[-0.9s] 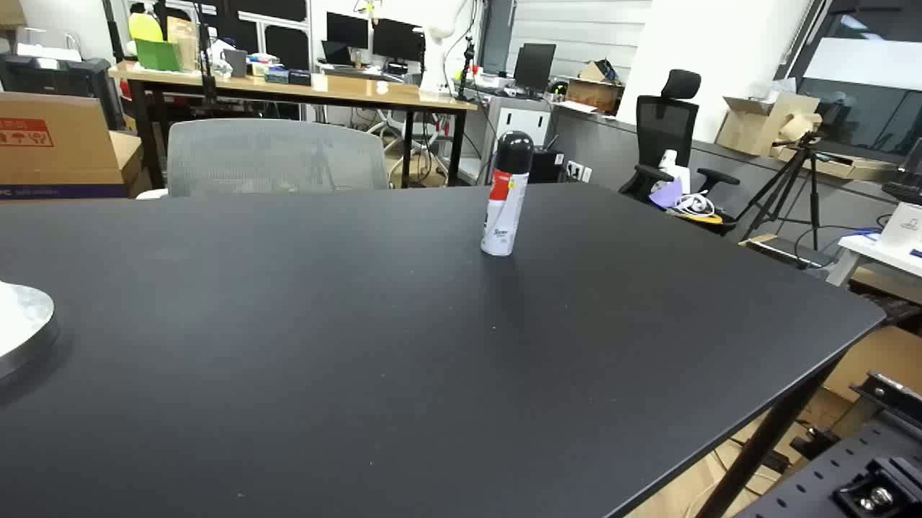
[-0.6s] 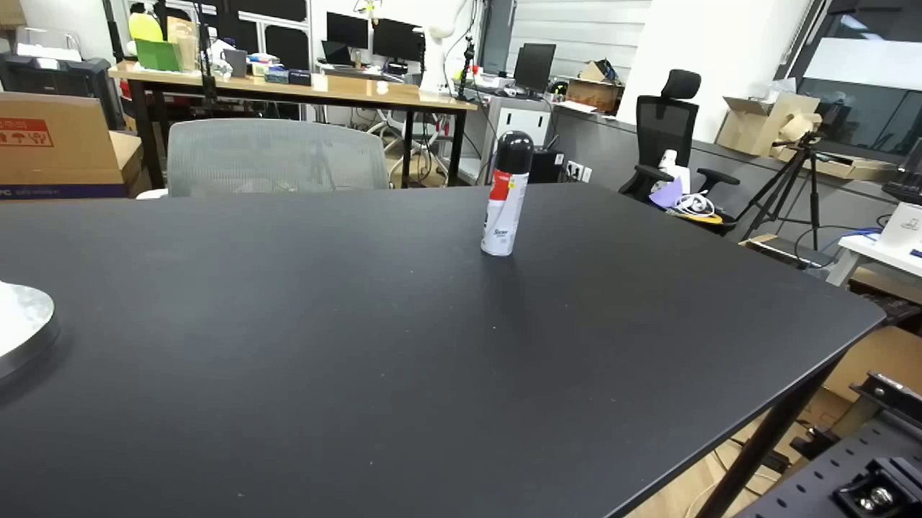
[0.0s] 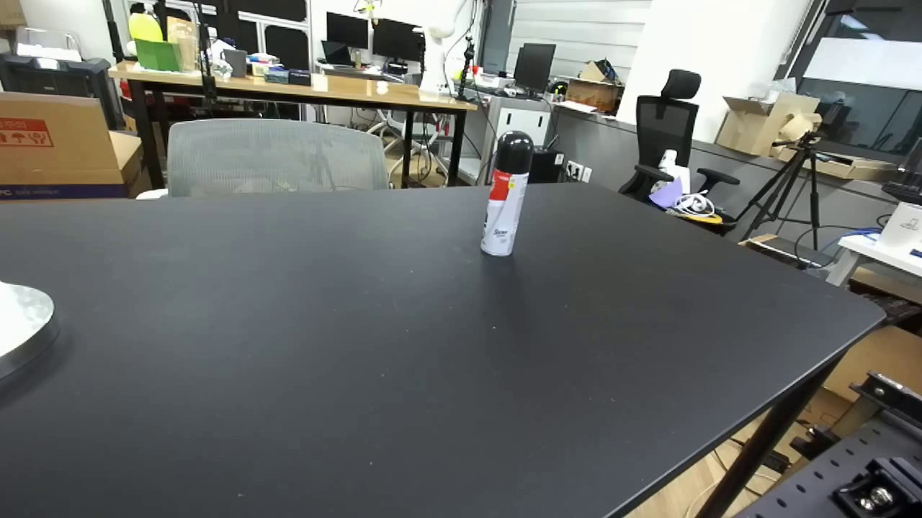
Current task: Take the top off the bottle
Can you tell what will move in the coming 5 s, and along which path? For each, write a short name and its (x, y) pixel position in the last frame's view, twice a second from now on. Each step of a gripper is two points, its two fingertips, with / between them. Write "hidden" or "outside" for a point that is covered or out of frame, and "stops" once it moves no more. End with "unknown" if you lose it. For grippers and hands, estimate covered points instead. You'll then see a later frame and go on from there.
black bottle cap: (514, 152) (514, 152) (514, 152) (514, 152) (514, 152) (514, 152) (514, 152) (516, 150) (525, 137) (536, 133) (532, 160)
gripper: (837, 9)/outside (712, 24)/(676, 5) (618, 77)/(592, 75) (616, 84)/(592, 92) (572, 114)/(553, 129) (539, 124)/(521, 141) (520, 136)/(504, 152) (514, 139)/(503, 150) (525, 126)/(514, 135) (534, 118)/(526, 120) (533, 152)/(526, 158)

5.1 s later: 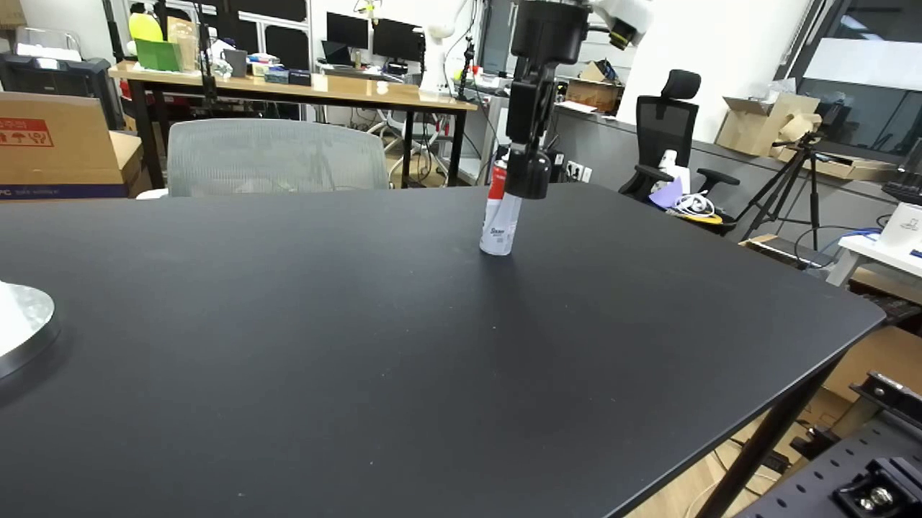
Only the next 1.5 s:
black bottle cap: (527, 174) (498, 226) (494, 266) (490, 285)
gripper: (524, 164)/(516, 172) (498, 212)/(484, 225) (496, 243)/(480, 261) (503, 243)/(478, 269)

